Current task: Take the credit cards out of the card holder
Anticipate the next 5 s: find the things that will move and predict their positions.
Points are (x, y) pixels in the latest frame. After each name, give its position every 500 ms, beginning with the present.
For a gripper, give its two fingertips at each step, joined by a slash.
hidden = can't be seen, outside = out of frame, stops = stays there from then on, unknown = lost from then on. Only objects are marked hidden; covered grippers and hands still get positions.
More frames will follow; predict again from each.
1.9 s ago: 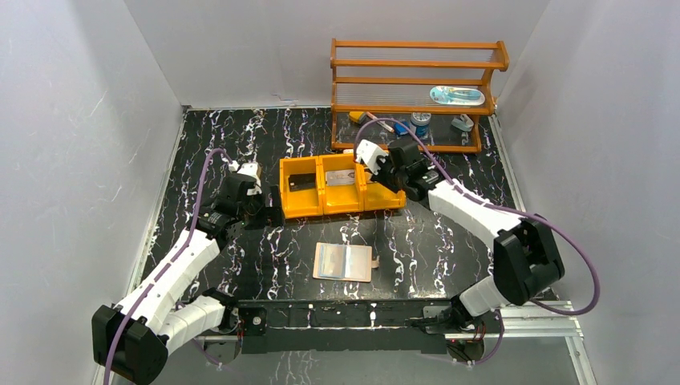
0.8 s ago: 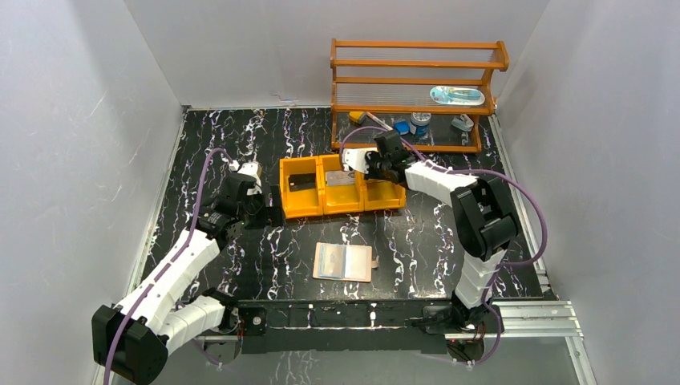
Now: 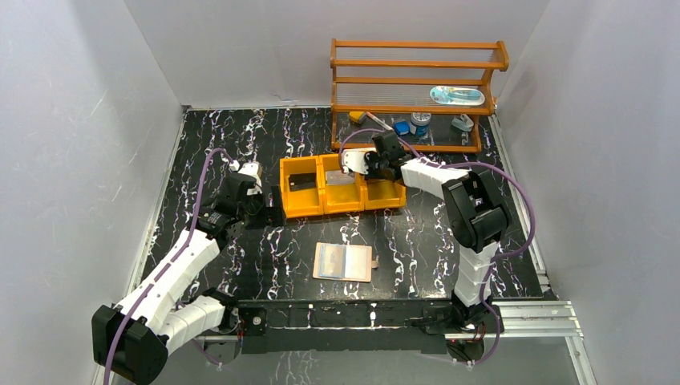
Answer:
robot's right gripper: (379, 168)/(379, 166) (379, 175)/(380, 165) (378, 178)/(381, 163) (375, 177)/(380, 162) (363, 156)/(386, 143) (364, 187)/(387, 193) (340, 235)/(367, 241) (326, 250)/(349, 253) (320, 254)/(341, 256) (323, 256)/(338, 257) (329, 256)/(334, 257)

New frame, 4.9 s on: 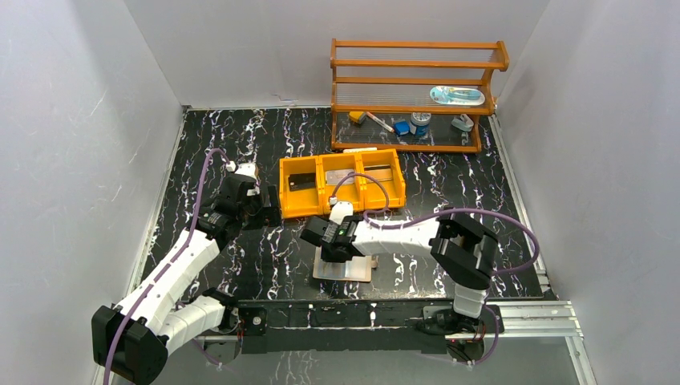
robot's left gripper: (246, 218)/(279, 215) (248, 219)/(280, 216) (249, 219)/(281, 216) (249, 219)/(282, 216) (265, 220)/(292, 220) (304, 241)/(322, 243) (320, 260)/(330, 262) (322, 266)/(327, 266) (322, 266)/(326, 266) (321, 265)/(325, 266) (318, 260)/(327, 261)
robot's right gripper: (331, 256)/(333, 256) (342, 253)/(344, 254) (359, 252)/(365, 254) (355, 247)/(364, 251) (335, 258)/(343, 261) (339, 259)/(344, 263) (342, 260)/(344, 262) (342, 261)/(343, 262) (341, 262)/(341, 262) (346, 259)/(346, 259) (343, 257)/(350, 262)

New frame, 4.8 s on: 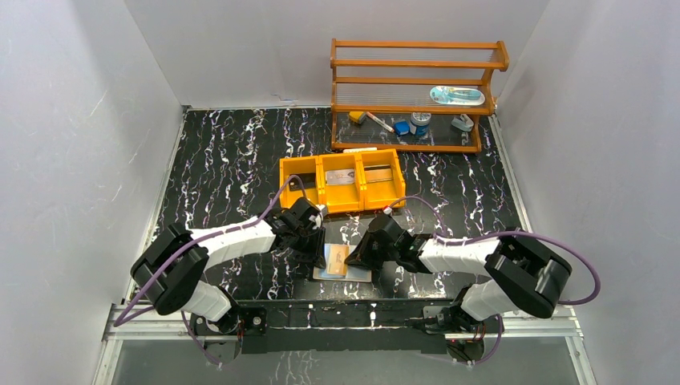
robot's left gripper: (321, 265)/(325, 266) (320, 255)/(330, 257) (324, 262)/(331, 263) (323, 264)/(329, 264) (322, 264)/(327, 265) (321, 265)/(326, 266) (321, 265)/(326, 266) (320, 258)/(326, 259) (334, 257)/(340, 258) (329, 264)/(335, 264) (329, 264)/(335, 264)

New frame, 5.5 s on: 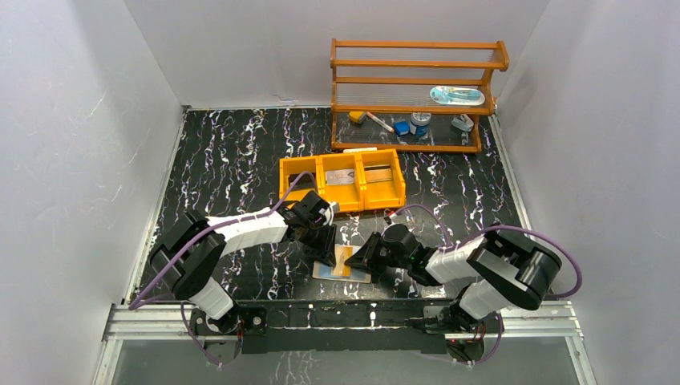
orange credit card: (343, 261) (349, 260) (365, 242) (377, 209) (387, 183) hidden hidden hidden hidden hidden (377, 175)
robot's left gripper: (329, 264)/(335, 264) (329, 263)/(334, 264) (321, 255)/(329, 256) (275, 222)/(307, 224) (244, 218)/(278, 215) stops
robot's right gripper: (346, 262)/(347, 263) (352, 260)/(352, 260) (360, 254)/(360, 254) (373, 237)/(373, 237) (388, 202)/(388, 202) (389, 178)/(389, 178) (386, 176)/(386, 176) (381, 165)/(381, 165) (378, 162)/(378, 162) (377, 166)/(378, 162) (378, 170)/(379, 160)

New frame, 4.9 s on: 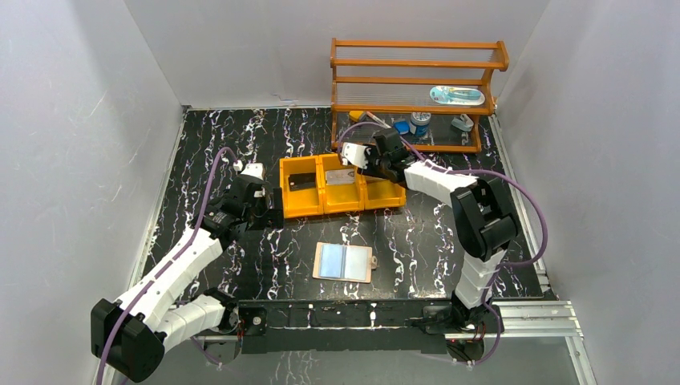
robot's left gripper: (246, 217)/(280, 217) (247, 218)/(280, 217) (248, 219)/(281, 219) (248, 219)/(281, 219) (248, 219)/(281, 219) (248, 219)/(281, 219) (248, 219)/(281, 219) (248, 219)/(281, 219) (247, 218)/(280, 218) (233, 218)/(267, 215) (229, 218)/(264, 213)
robot's right gripper: (377, 168)/(379, 156) (375, 154)/(386, 142) (376, 169)/(384, 168) (375, 189)/(382, 190) (375, 187)/(382, 188) (374, 184)/(383, 186) (372, 181)/(382, 184) (374, 179)/(385, 183) (352, 203)/(369, 205) (320, 253)/(342, 253) (320, 256)/(341, 256)

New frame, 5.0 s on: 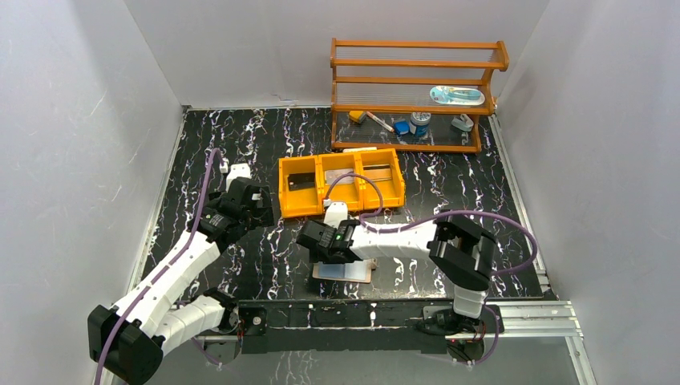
robot's left gripper: (230, 218)/(264, 213) (230, 218)/(264, 214) (230, 219)/(265, 214) (230, 219)/(265, 214) (228, 218)/(263, 213) (229, 218)/(263, 213) (237, 219)/(271, 216) (297, 232)/(321, 231) (310, 243)/(333, 242) (316, 249)/(336, 247) (320, 255)/(339, 253)
robot's right gripper: (318, 255)/(340, 255) (327, 256)/(339, 256) (325, 254)/(340, 256) (319, 256)/(341, 256) (325, 256)/(337, 255) (321, 255)/(339, 255) (332, 253)/(354, 254) (350, 257)/(371, 259) (352, 257)/(371, 262) (351, 258)/(365, 262) (355, 257)/(372, 262)

